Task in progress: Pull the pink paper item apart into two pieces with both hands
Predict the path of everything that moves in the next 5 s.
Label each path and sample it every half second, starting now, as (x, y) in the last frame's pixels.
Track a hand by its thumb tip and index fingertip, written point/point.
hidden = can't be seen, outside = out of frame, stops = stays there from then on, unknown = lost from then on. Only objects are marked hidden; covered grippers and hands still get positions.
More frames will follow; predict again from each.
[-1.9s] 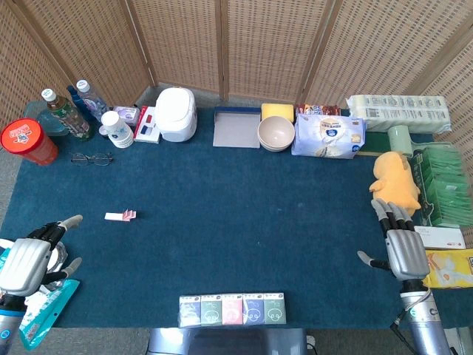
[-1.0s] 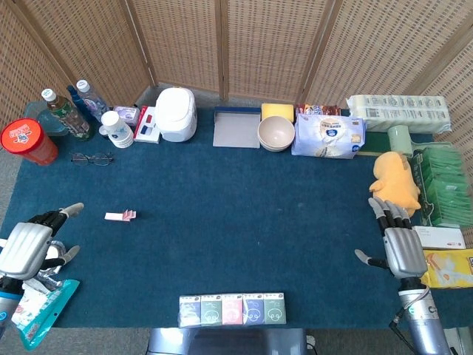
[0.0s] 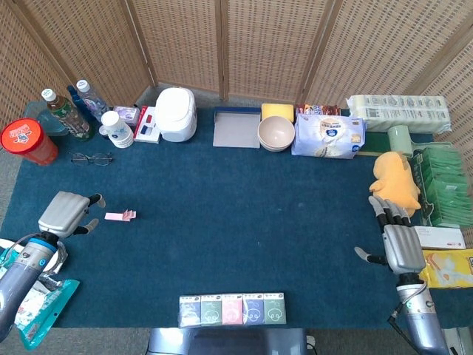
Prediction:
pink sticky note pad: (118, 217) (118, 217) (118, 217) (118, 217) (118, 217) (118, 217) (118, 217) (118, 217) (125, 204) (161, 196) (196, 202)
creased pink paper strip: (123, 215) (123, 215) (123, 215) (123, 215) (123, 215) (123, 215) (123, 216) (123, 217) (130, 205) (166, 198) (200, 205)
left robot hand: (97, 220)/(103, 206) (94, 219)/(98, 205) (98, 220)/(102, 207) (106, 219)/(109, 208) (108, 220)/(111, 209) (109, 220)/(112, 211) (110, 220)/(112, 212) (110, 220)/(112, 212) (117, 205)/(120, 197) (152, 195)/(156, 187) (187, 200)/(192, 192)
right robot hand: (355, 248)/(370, 197) (355, 248)/(370, 197) (355, 247)/(370, 197) (359, 248)/(376, 198) (362, 248)/(379, 198) (363, 248)/(381, 199) (365, 249)/(384, 200) (365, 249)/(385, 199) (349, 246)/(368, 194) (311, 242)/(325, 188) (291, 236)/(296, 192)

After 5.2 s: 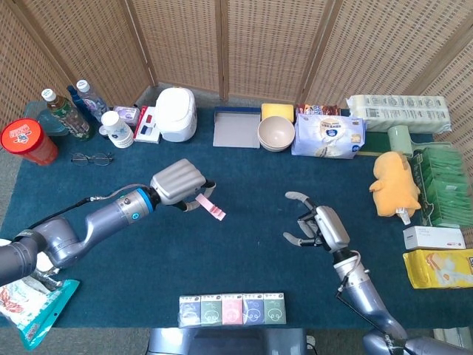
pink sticky note pad: (208, 206) (220, 213) (225, 218) (230, 220) (231, 221) (231, 223) (231, 222) (226, 218) (222, 214) (225, 214) (228, 216)
creased pink paper strip: (212, 209) (224, 217) (229, 221) (234, 223) (234, 224) (234, 224) (235, 224) (231, 220) (228, 217) (230, 217) (232, 219)
left robot hand: (200, 203)/(206, 195) (211, 210)/(217, 203) (216, 214)/(222, 208) (221, 217)/(227, 210) (223, 218)/(229, 212) (223, 220)/(229, 213) (223, 219)/(229, 212) (218, 214)/(223, 208) (214, 210)/(220, 204) (216, 211)/(222, 204) (219, 213)/(225, 206)
right robot hand: (285, 234)/(286, 195) (267, 223)/(269, 210) (253, 229)/(254, 216) (247, 234)/(245, 217) (241, 233)/(240, 221) (238, 233)/(238, 224) (237, 233)/(235, 223) (243, 227)/(240, 217) (245, 226)/(242, 212) (244, 227)/(238, 213) (243, 228)/(235, 215)

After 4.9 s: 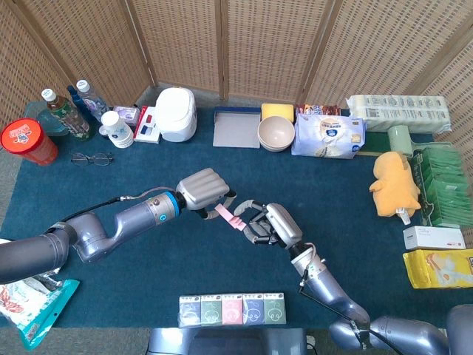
right robot hand: (244, 228)/(235, 215) (242, 227)/(233, 214) (242, 228)/(231, 213) (244, 227)/(233, 211) (243, 229)/(232, 214) (244, 229)/(234, 215) (242, 229)/(235, 218) (239, 229)/(236, 220) (239, 229)/(238, 224) stops

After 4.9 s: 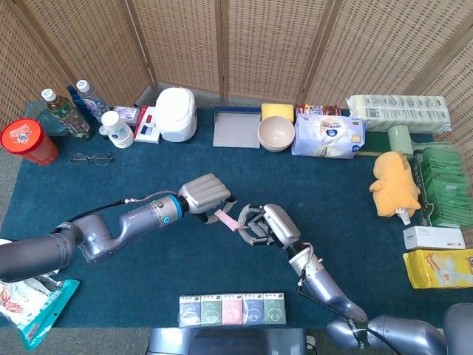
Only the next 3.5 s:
pink sticky note pad: (227, 220) (221, 219) (205, 212) (187, 208) (177, 206) (183, 210) (183, 222) (183, 222)
creased pink paper strip: (234, 224) (235, 226) (248, 229) (268, 231) (280, 232) stops
left robot hand: (219, 217)/(225, 211) (213, 217)/(219, 210) (197, 209)/(202, 203) (178, 207)/(182, 199) (168, 205)/(172, 198) (174, 209)/(182, 197) (166, 217)/(184, 184) (123, 222)/(132, 180)
right robot hand: (239, 229)/(241, 225) (241, 230)/(243, 226) (248, 229)/(250, 225) (269, 227)/(268, 204) (287, 224)/(285, 188) (300, 220)/(300, 184) (311, 217)/(313, 179) (324, 214)/(326, 177)

